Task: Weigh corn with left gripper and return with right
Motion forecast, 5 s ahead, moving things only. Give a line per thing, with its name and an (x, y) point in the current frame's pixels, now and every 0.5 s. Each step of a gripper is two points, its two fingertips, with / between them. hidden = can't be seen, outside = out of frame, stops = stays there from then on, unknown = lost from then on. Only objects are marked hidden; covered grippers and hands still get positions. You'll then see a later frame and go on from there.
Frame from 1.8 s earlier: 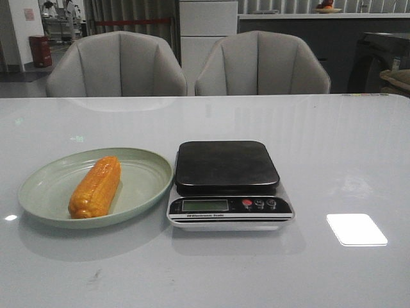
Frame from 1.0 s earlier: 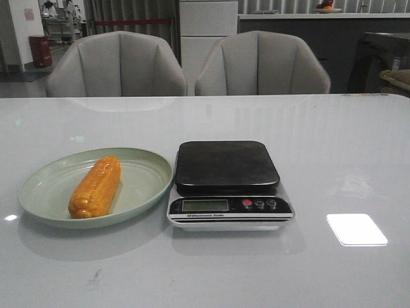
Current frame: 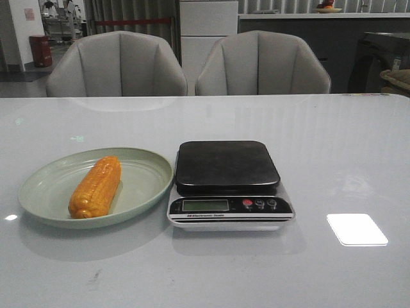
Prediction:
orange corn cob: (95, 187) (95, 187) (95, 187) (95, 187) (102, 185) (144, 172) (186, 159) (208, 154) (214, 153) stops
robot's left gripper: outside outside outside outside/(47, 143) (79, 183)/(121, 187) (107, 197)/(129, 198) (196, 168)/(217, 168) (208, 167)/(239, 163) (208, 141)/(245, 135) (121, 80)/(155, 77) outside

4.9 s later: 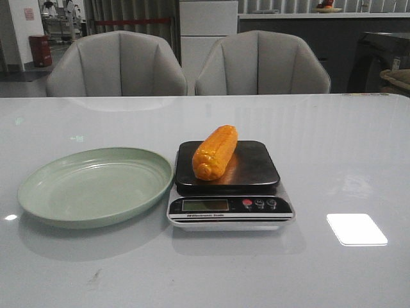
orange corn cob: (215, 153) (215, 153) (215, 153) (215, 153) (215, 153) (215, 153) (217, 153) (219, 153) (159, 164) (99, 176) (95, 188)
robot's right gripper: outside outside outside outside outside (258, 65)/(312, 74) (205, 112)/(254, 119) (197, 168)/(236, 170) (116, 164)/(154, 166) (65, 190)/(112, 195) (119, 125)/(168, 136)

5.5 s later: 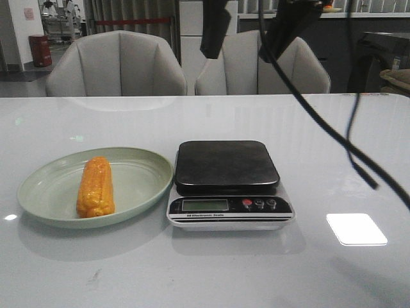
robot's right gripper: (213, 64)/(261, 68) (309, 59)/(368, 64) outside outside outside outside outside outside outside outside outside

